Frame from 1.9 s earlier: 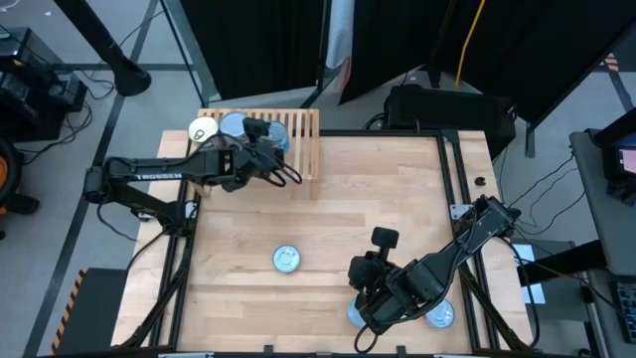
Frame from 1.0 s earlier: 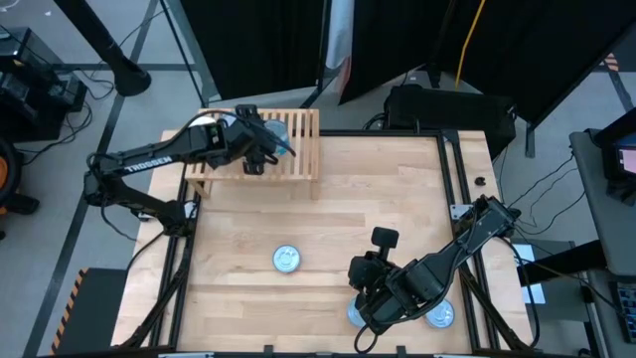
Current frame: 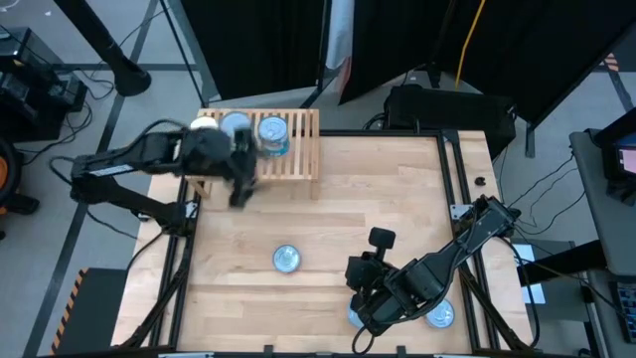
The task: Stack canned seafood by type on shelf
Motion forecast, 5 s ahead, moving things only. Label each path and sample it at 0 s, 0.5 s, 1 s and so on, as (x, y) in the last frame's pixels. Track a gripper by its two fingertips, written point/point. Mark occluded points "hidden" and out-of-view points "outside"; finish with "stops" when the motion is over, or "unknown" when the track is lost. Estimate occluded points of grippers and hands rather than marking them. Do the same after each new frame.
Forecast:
red-labeled can: (286, 259) (286, 259) (286, 259) (288, 259) (285, 258) (271, 261) (274, 266) stops
robot's left gripper: (274, 155)/(273, 181) (267, 252)/(258, 273) (268, 259)/(267, 260) (273, 257)/(273, 257) (274, 258)/(274, 258) (268, 263)/(268, 263) (269, 263)/(269, 263) (271, 262)/(271, 262) (266, 255)/(266, 255) (264, 247)/(264, 247) (264, 246)/(264, 246)
robot's right gripper: (350, 257)/(350, 257) (304, 267)/(304, 267) (301, 263)/(301, 263) (297, 264)/(297, 264) (296, 266)/(296, 266) (296, 265)/(296, 265) (287, 281)/(286, 267) (283, 267)/(278, 246) (284, 265)/(276, 246) (281, 269)/(272, 251) (281, 272)/(274, 258)

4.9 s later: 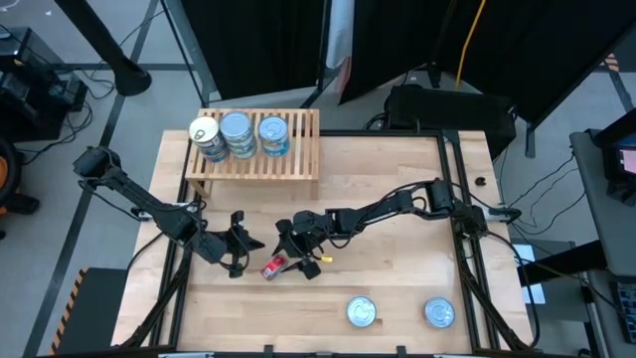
red-labeled can: (273, 266) (274, 266) (278, 269) (296, 230) (301, 197) (301, 169) (303, 145) (306, 143) stops
robot's right gripper: (281, 272)/(273, 257) (281, 272)/(275, 262) (280, 272)/(277, 265) (300, 250)/(297, 241) (307, 162)/(308, 154) (308, 152)/(309, 144) (303, 152)/(304, 144) (301, 156)/(304, 141) (299, 157)/(301, 142) (326, 156)/(328, 147) (319, 146)/(320, 146)

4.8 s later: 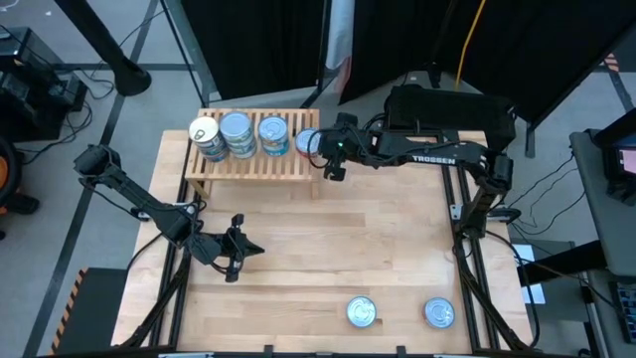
red-labeled can: (361, 311) (361, 311) (361, 311) (361, 311) hidden hidden hidden hidden hidden (337, 288) (342, 299)
robot's left gripper: (264, 251)/(264, 252) (264, 251)/(264, 252) (254, 263)/(254, 264) (255, 286)/(255, 287) (270, 295)/(270, 295) (272, 293)/(272, 294) (281, 285)/(281, 285) (293, 281)/(293, 281) (305, 294)/(305, 294) stops
robot's right gripper: (323, 147)/(324, 144) (318, 145)/(318, 145) (332, 179)/(332, 179) (348, 263)/(348, 262) (351, 300)/(351, 300) (345, 299)/(345, 299) (329, 282)/(329, 282) (329, 278)/(329, 278) (347, 294)/(347, 294) (350, 294)/(350, 294) (359, 298)/(359, 298)

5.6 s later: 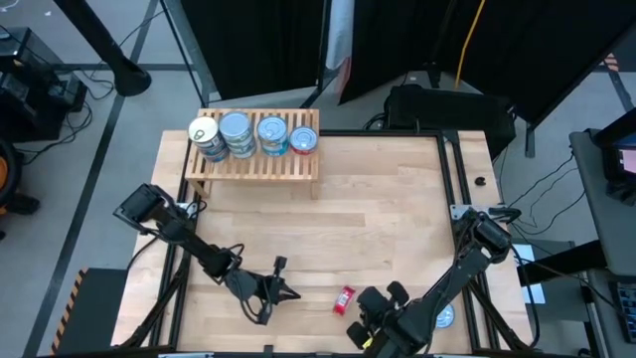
red-labeled can: (344, 300) (347, 293) (349, 285) (352, 285) (352, 283) (355, 278) (358, 276) (352, 266) (333, 241) (317, 180) hidden
robot's left gripper: (300, 297)/(300, 298) (294, 295)/(294, 296) (289, 300)/(289, 301) (289, 301)/(289, 301) (289, 301)/(289, 301) (289, 301)/(288, 302) (289, 301)/(289, 302) (289, 301)/(289, 302) (289, 301)/(289, 302) (288, 298)/(288, 299) (277, 263)/(277, 264)
robot's right gripper: (362, 306)/(365, 303) (340, 308)/(355, 295) (342, 296)/(361, 285) (343, 293)/(362, 284) (342, 289)/(361, 280) (356, 285)/(376, 277) (356, 279)/(370, 270) (362, 282)/(368, 278) (334, 253)/(340, 246) (315, 178)/(319, 170) (296, 143)/(297, 134)

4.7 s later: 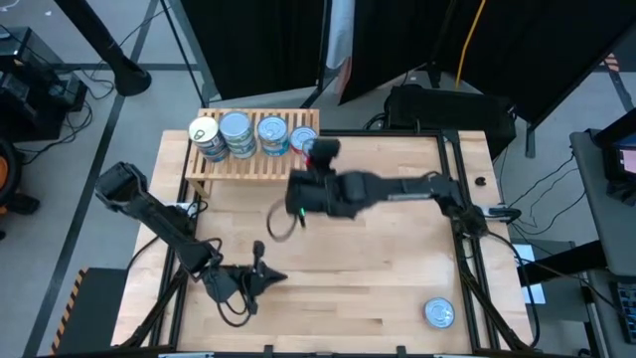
red-labeled can: (311, 152) hidden hidden hidden hidden hidden hidden (304, 135) stops
robot's left gripper: (287, 279)/(287, 280) (275, 261)/(275, 262) (274, 263)/(274, 264) (274, 264)/(274, 265) (273, 267)/(273, 268) (273, 268)/(273, 269) (270, 267)/(270, 268) (269, 277)/(269, 277) stops
robot's right gripper: (310, 159)/(311, 151) (292, 136)/(293, 127) (295, 136)/(296, 127) (296, 137)/(297, 129) (294, 139)/(296, 129) (292, 147)/(296, 126) (314, 147)/(320, 127) (325, 137)/(327, 131) (325, 140)/(325, 140) (319, 141)/(319, 141) (333, 150)/(333, 150)

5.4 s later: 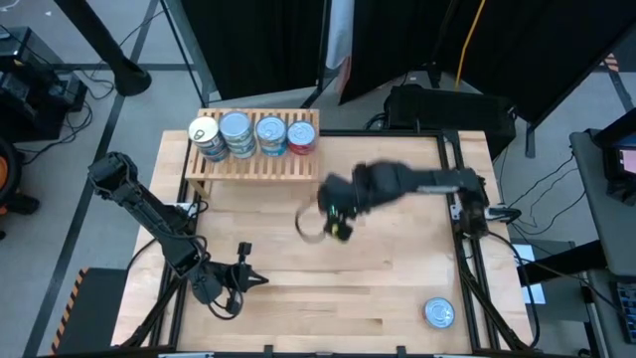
robot's left gripper: (268, 281)/(268, 282) (270, 295)/(269, 296) (270, 296)/(270, 297) (270, 297)/(270, 298) (270, 298)/(269, 299) (270, 298)/(269, 299) (268, 300)/(268, 301) stops
robot's right gripper: (341, 205)/(341, 205) (371, 280)/(371, 280) (413, 319)/(413, 319) (430, 315)/(430, 315) (428, 311)/(428, 311) (427, 310)/(427, 310) (406, 308)/(406, 308) (404, 321)/(405, 320) (423, 324)/(437, 319) (427, 319)/(444, 314) (433, 321)/(445, 316)

